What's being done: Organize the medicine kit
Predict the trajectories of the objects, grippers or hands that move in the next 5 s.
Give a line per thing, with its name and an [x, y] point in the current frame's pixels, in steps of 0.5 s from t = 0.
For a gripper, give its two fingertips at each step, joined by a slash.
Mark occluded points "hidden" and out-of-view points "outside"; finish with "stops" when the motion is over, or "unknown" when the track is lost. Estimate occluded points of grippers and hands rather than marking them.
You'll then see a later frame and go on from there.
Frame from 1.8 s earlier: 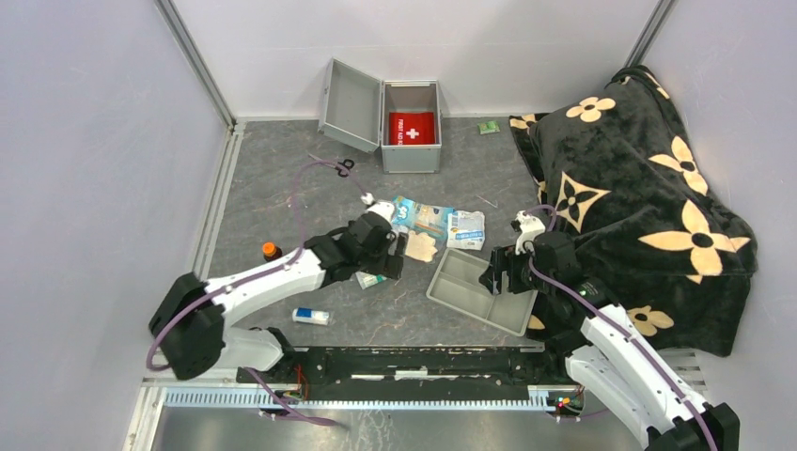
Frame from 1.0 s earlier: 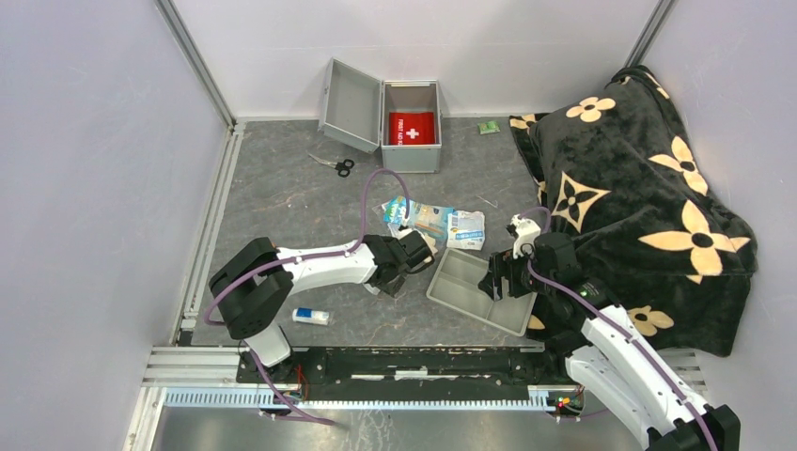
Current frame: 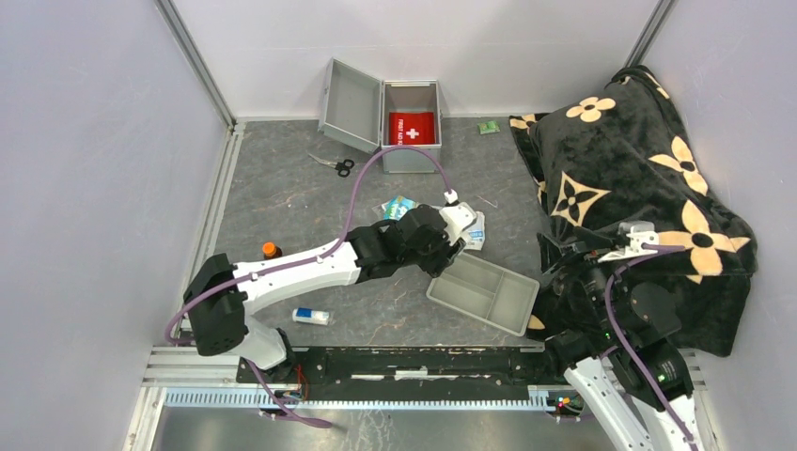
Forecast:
robot's left gripper: [440, 247]/[451, 260] [461, 259]/[463, 276] [471, 263]/[467, 280] [471, 264]/[466, 280] [472, 260]/[465, 281] [442, 251]/[442, 278] [364, 251]/[381, 282] [247, 237]/[285, 224] [251, 245]/[276, 232] [257, 242]/[277, 232] [258, 248]/[271, 242]
robot's right gripper: [539, 229]/[573, 225] [557, 227]/[593, 224] [561, 230]/[598, 227] [564, 232]/[602, 230] [563, 232]/[602, 230] [554, 235]/[591, 232] [531, 240]/[564, 236] [518, 244]/[550, 239] stops

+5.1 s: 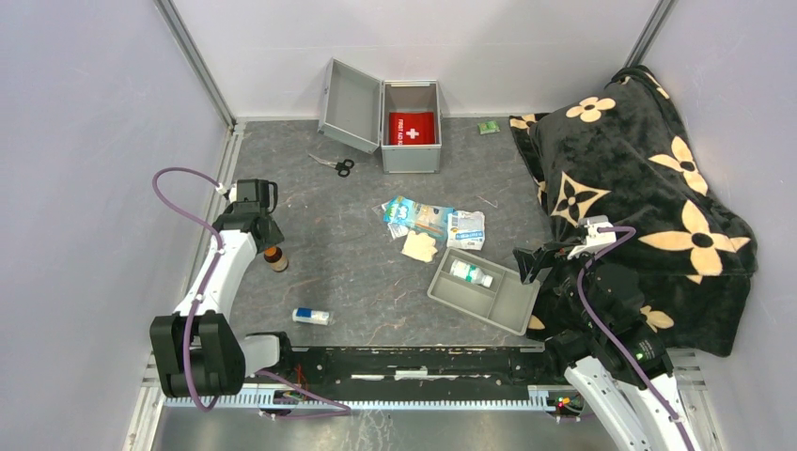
brown bottle with orange cap: [274, 257] [275, 258] [278, 257] [319, 257] [385, 259] [412, 274] [420, 277] [429, 274] [445, 287] hidden hidden
robot's left gripper: [258, 249]/[271, 242] [261, 250]/[277, 242] [267, 249]/[276, 244] [304, 238]/[314, 235] [378, 246]/[388, 248] [405, 260]/[413, 264] [411, 264]/[419, 268] [423, 257]/[433, 262] [449, 272]/[459, 279] [452, 278]/[460, 286] [451, 279]/[464, 293]
robot's right gripper: [514, 247]/[546, 242] [515, 247]/[546, 242] [515, 248]/[547, 242] [480, 261]/[501, 246] [443, 279]/[457, 254] [420, 292]/[433, 260] [412, 291]/[421, 264] [451, 260]/[478, 234] [552, 218]/[586, 212] [589, 215]/[622, 213] [580, 218]/[613, 216]

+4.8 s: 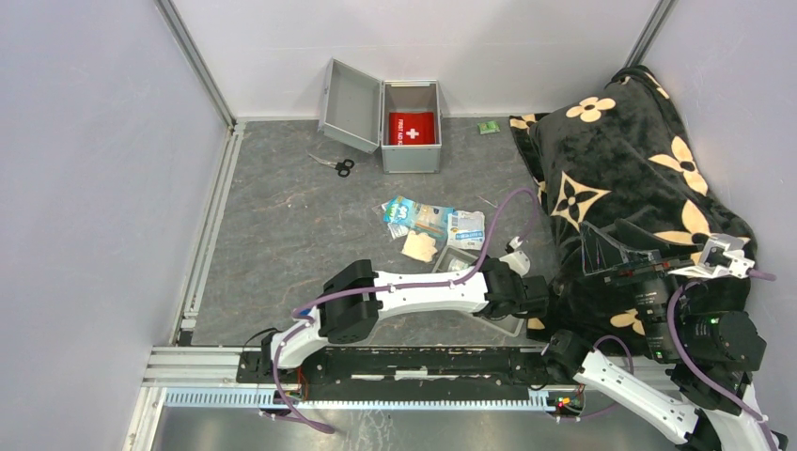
white bottle with blue label: [310, 316] [310, 316] [310, 316] [310, 316] [310, 316] [310, 316] [330, 300] [378, 268] [458, 263] hidden hidden
robot's left gripper: [453, 279]/[460, 287] [456, 284]/[473, 303] [447, 277]/[476, 298] [338, 228]/[373, 225] [271, 204]/[307, 193] [243, 209]/[279, 197] [237, 216]/[274, 203] [268, 226]/[304, 217] [291, 226]/[327, 218] [316, 229]/[351, 223] [332, 233]/[367, 229]
robot's right gripper: [581, 218]/[615, 216] [573, 220]/[607, 217] [563, 221]/[599, 222] [456, 262]/[486, 243] [361, 321]/[374, 292] [306, 322]/[315, 295] [315, 309]/[321, 298] [369, 271]/[376, 266] [454, 255]/[461, 258] [496, 289]/[502, 293] [500, 290]/[518, 300]

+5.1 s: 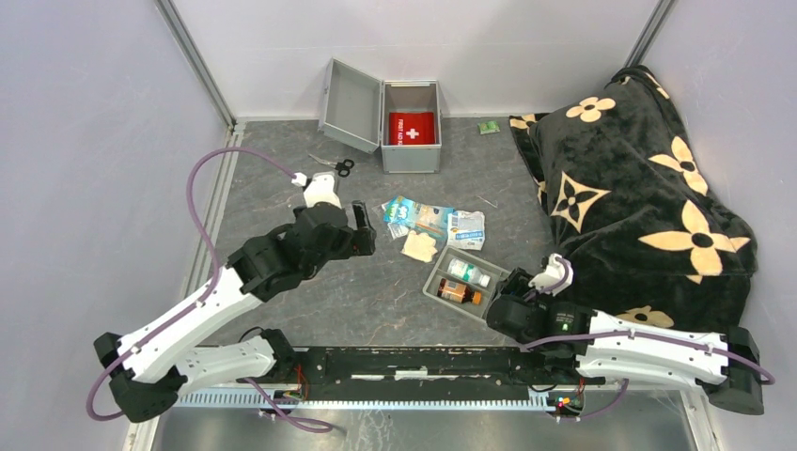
white gauze packet: [466, 229] [466, 229] [465, 229] [464, 229] [465, 208] [449, 162] [422, 133] [412, 132] stops
robot's left gripper: [337, 235]/[373, 232] [332, 221]/[368, 217] [327, 232]/[362, 235] [323, 232]/[358, 235] [323, 232]/[357, 235] [321, 231]/[355, 234] [317, 233]/[352, 235] [312, 236]/[347, 239] stops
robot's right gripper: [499, 284]/[520, 292] [483, 236]/[515, 231] [479, 222]/[502, 223] [470, 231]/[486, 234] [479, 225]/[479, 225] [468, 160]/[468, 160] [433, 122]/[433, 122] [433, 125]/[442, 125] [440, 197]/[456, 194] [424, 230]/[443, 214] [432, 232]/[437, 228]

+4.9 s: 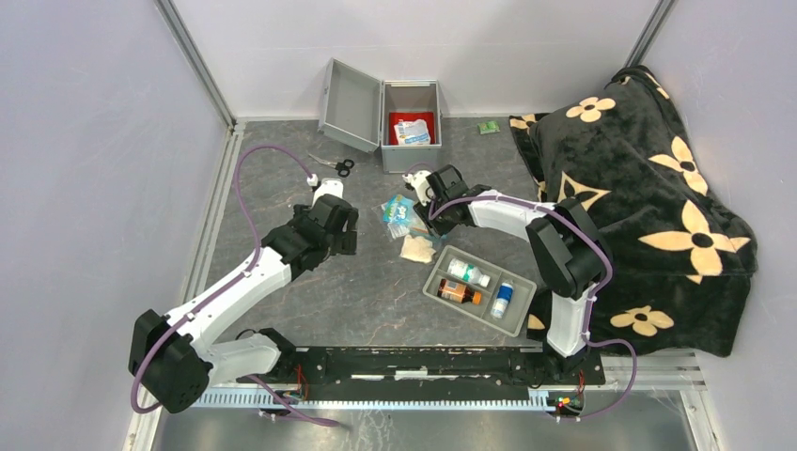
clear bag of beige gloves: [418, 247] [404, 248] [402, 246] [408, 255] [410, 263] [404, 260] [409, 232] [411, 204] [414, 202] [419, 192] [416, 145]
robot's left gripper: [312, 237]/[346, 239] [330, 228]/[364, 232] [355, 224]/[381, 244] [382, 232]/[395, 267] [397, 237]/[403, 274] [407, 266]/[407, 266] [398, 235]/[405, 271] [399, 222]/[423, 257] [388, 205]/[416, 226] [410, 212]/[410, 212] [400, 138]/[400, 138]
robot's right gripper: [432, 232]/[438, 226] [420, 228]/[420, 228] [412, 234]/[412, 234] [417, 248]/[417, 248] [411, 260]/[411, 260] [412, 257]/[412, 257] [415, 226]/[415, 226] [407, 196]/[407, 196] [414, 197]/[414, 197] [424, 201]/[431, 196] [472, 225]/[491, 218]

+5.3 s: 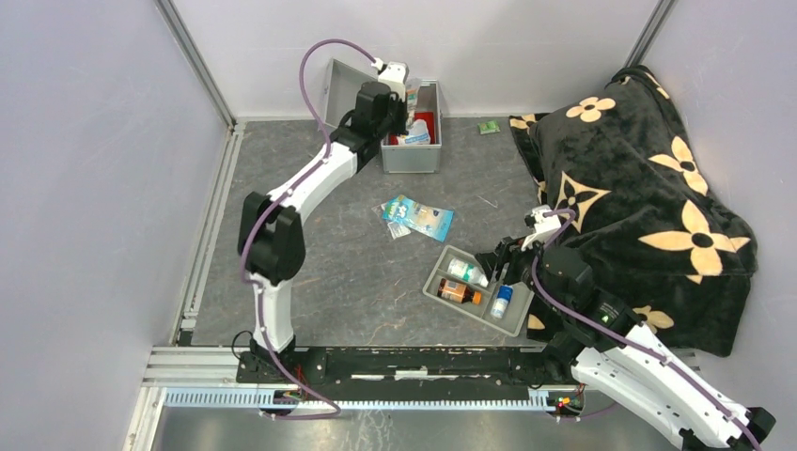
clear bag of beige gloves: [411, 106] [399, 130] stops
blue cotton swab packet: [417, 217] [417, 217] [417, 217] [417, 217] [417, 217] [416, 216] [415, 177] [412, 159] [410, 142] [407, 126] [408, 123]
robot's left gripper: [406, 114]/[406, 114] [394, 110]/[415, 113] [364, 157]/[386, 157] [339, 223]/[361, 224] [334, 237]/[357, 237] [331, 241]/[355, 242] [323, 236]/[348, 238] stops
robot's right gripper: [476, 253]/[495, 247] [476, 259]/[498, 252] [447, 238]/[470, 224] [419, 213]/[434, 196] [414, 212]/[422, 195] [419, 213]/[420, 211] [420, 173]/[420, 173] [418, 116]/[418, 116] [415, 97]/[417, 97] [421, 103]/[435, 100] [418, 165]/[433, 158]

